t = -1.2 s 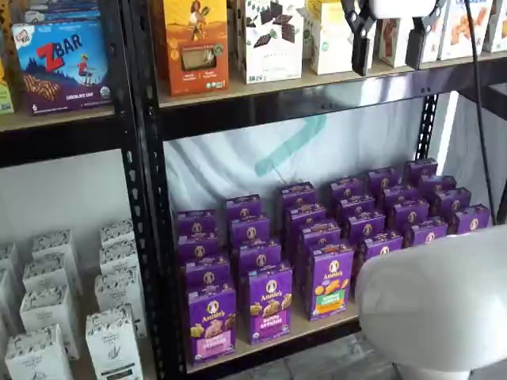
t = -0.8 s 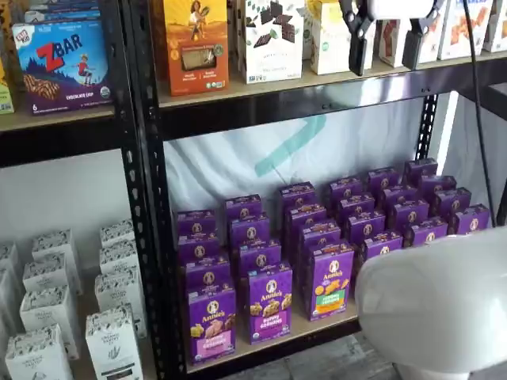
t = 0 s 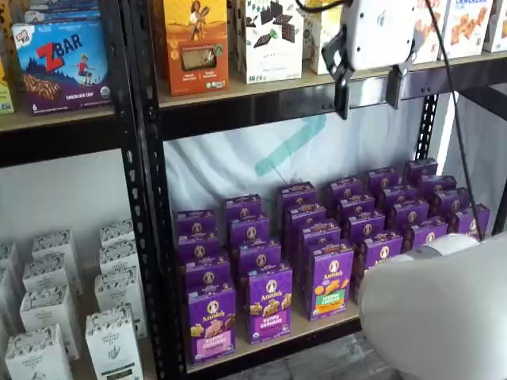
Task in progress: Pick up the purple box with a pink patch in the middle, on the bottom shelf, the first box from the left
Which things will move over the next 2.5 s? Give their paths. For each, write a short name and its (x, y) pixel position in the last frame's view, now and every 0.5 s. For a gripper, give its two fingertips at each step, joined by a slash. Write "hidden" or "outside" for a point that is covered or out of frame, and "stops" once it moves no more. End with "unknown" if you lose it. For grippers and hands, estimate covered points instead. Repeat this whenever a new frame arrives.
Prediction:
robot gripper: (344, 120)/(395, 109) (330, 162)/(378, 151) (315, 204)/(362, 193) (301, 247)/(345, 237) (286, 291)/(329, 281) (272, 312)/(314, 301)

